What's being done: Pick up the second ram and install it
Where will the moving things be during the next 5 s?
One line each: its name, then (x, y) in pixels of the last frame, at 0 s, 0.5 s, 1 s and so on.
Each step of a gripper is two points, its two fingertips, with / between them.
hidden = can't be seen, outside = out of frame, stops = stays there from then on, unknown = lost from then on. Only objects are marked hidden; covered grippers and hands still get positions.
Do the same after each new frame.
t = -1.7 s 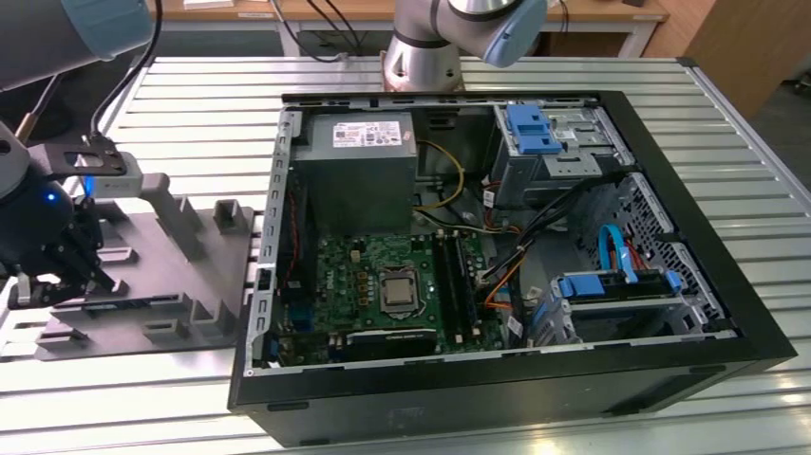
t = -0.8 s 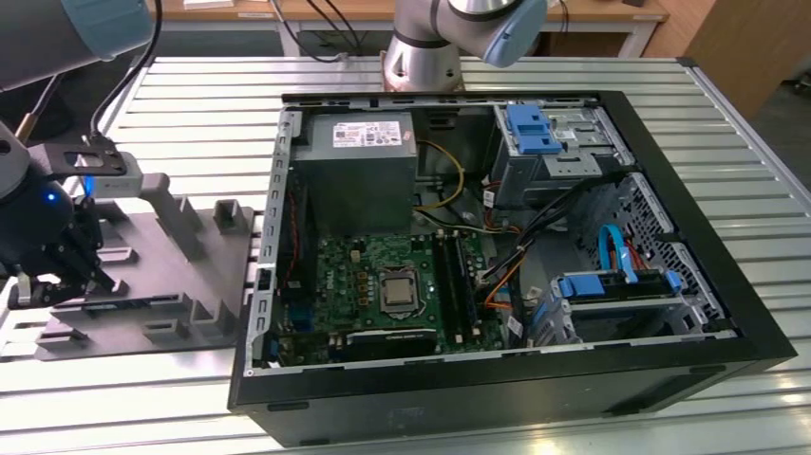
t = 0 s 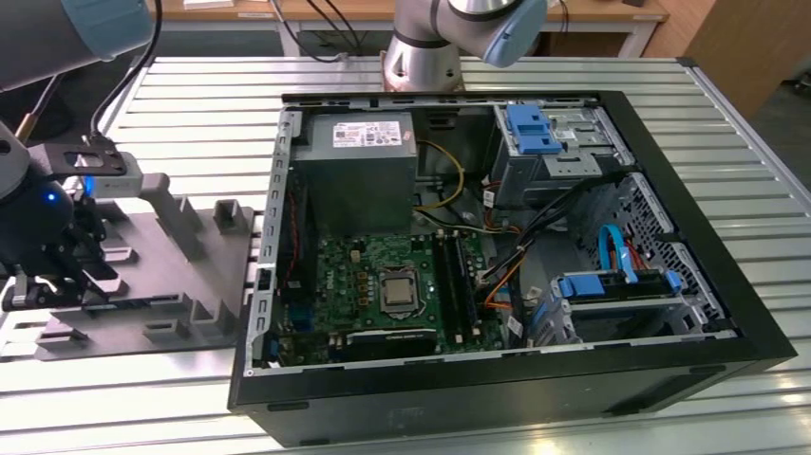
gripper: (111, 287)/(105, 304) (112, 285)/(105, 306) (112, 285)/(105, 306) (114, 287)/(107, 308) (116, 289)/(109, 310) (117, 290)/(111, 311) (118, 291)/(112, 312) (120, 292)/(113, 313) stops

